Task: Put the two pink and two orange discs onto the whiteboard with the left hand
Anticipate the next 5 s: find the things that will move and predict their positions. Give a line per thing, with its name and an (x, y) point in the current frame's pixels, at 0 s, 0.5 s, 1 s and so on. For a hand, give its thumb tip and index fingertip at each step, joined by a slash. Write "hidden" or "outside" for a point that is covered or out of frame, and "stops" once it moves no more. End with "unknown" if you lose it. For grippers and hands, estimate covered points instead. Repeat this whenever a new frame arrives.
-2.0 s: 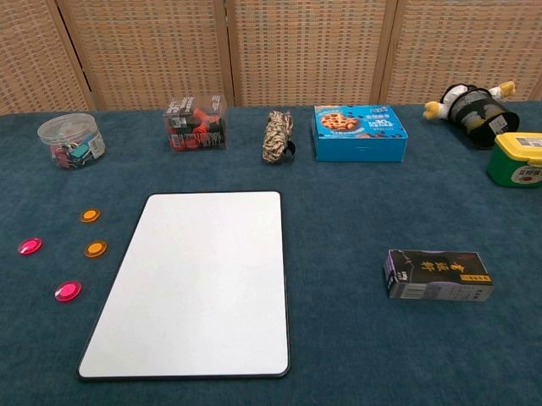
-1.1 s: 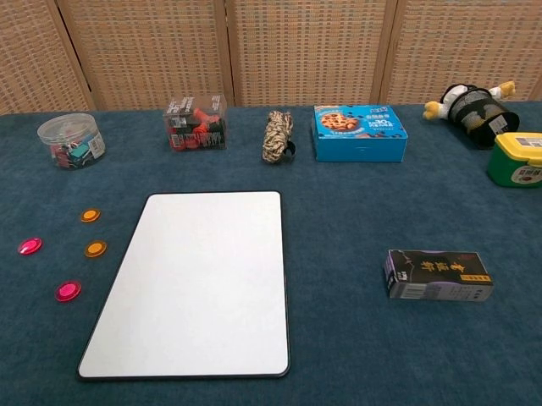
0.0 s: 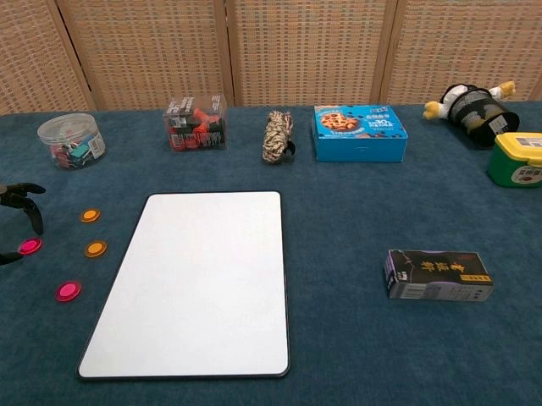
pink disc: (30, 246) (28, 249) (36, 239) (129, 249) (161, 315) stops
pink disc: (68, 291) (68, 291) (68, 291) (68, 291) (68, 291) (68, 291) (68, 291) (67, 291) (71, 293) (99, 289) (109, 313)
left hand: (22, 255)/(40, 233) (20, 258)/(31, 239) (27, 248)/(39, 228) (118, 260)/(134, 238) (120, 327)/(168, 266) (67, 289)/(95, 263) (58, 298)/(85, 270) (58, 306)/(82, 279) (65, 306)/(83, 283) (93, 303)/(112, 280) (102, 328)/(122, 303)

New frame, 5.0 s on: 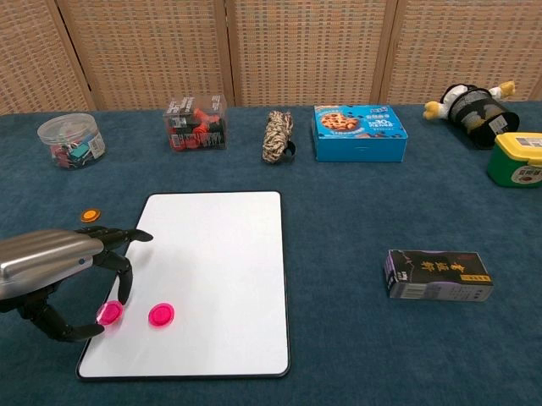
orange disc: hidden (95, 249) (95, 249) (95, 249) (91, 254) (106, 247) (158, 257) (163, 262) stops
left hand: (102, 328)/(122, 303) (75, 261)/(108, 220) (70, 255)/(94, 226) (84, 262)/(105, 235) (86, 264)/(98, 245) (99, 258)/(113, 239) (142, 263)/(156, 241) (92, 235)/(111, 210) (78, 225)/(96, 201) (84, 227)/(98, 207) (86, 228)/(98, 210)

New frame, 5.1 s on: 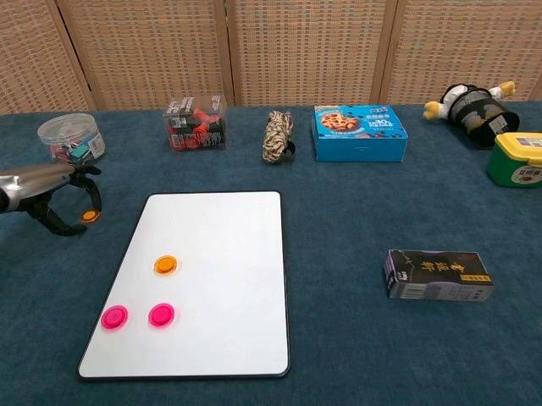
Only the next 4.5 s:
orange disc: (90, 216) (89, 216) (91, 208) (108, 212) (135, 233) (137, 260) (131, 265) (130, 268) stops
left hand: (86, 228)/(97, 211) (85, 224)/(96, 210) (87, 217)/(97, 202) (103, 222)/(115, 206) (129, 244)/(145, 227) (129, 271)/(147, 253) (123, 275)/(141, 258) (122, 279)/(145, 253) (114, 270)/(149, 214) outside

